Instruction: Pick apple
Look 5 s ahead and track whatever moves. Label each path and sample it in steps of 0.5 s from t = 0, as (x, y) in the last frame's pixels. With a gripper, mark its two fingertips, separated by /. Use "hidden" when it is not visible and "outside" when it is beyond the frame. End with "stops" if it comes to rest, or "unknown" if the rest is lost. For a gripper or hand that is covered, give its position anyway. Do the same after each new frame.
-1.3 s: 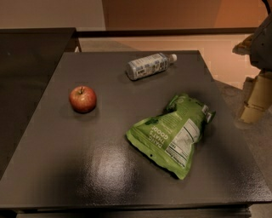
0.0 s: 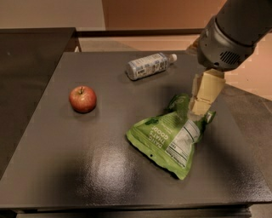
red apple: (83, 99) (83, 99) (83, 99) (83, 99) (83, 99) (83, 99) (83, 99) (83, 99) (84, 95) (77, 83) (66, 66)
robot gripper: (193, 118)/(187, 51) (167, 121)/(160, 58) (141, 123)/(135, 63) (116, 123)/(111, 66) (97, 123)/(94, 69) (89, 125)/(89, 74) (84, 126)/(86, 80) (83, 117)/(86, 86) (83, 110)/(87, 84) (78, 100)/(80, 72) (69, 85)/(70, 54)

